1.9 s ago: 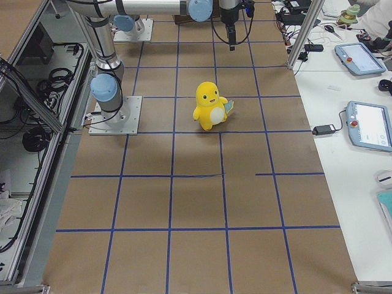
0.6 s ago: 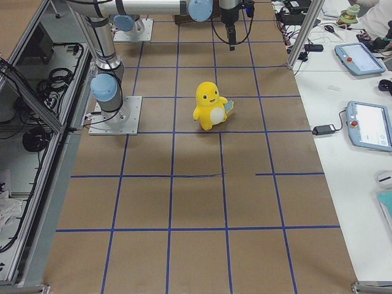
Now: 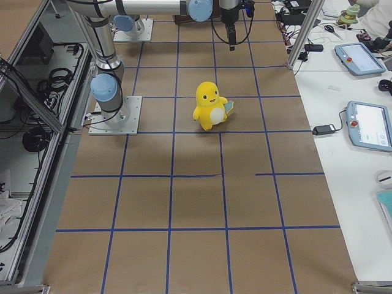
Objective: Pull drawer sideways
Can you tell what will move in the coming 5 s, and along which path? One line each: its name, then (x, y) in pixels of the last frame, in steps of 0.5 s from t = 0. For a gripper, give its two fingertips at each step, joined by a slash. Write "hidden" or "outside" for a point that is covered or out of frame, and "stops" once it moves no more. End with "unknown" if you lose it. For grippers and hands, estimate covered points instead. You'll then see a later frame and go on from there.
robot's left gripper: outside (192, 1)/(196, 11) (190, 2)/(193, 15) outside/(193, 9) outside/(196, 5) outside/(197, 6) outside/(195, 3) outside/(195, 0) stops

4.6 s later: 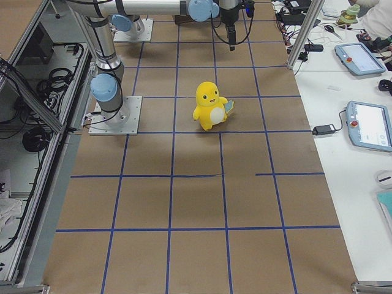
robot's left gripper: outside outside outside outside/(199, 1) outside/(200, 3) (201, 1)/(200, 4) (201, 3)/(201, 6) (201, 4)/(201, 7) (202, 4)/(201, 8) outside/(202, 8) outside

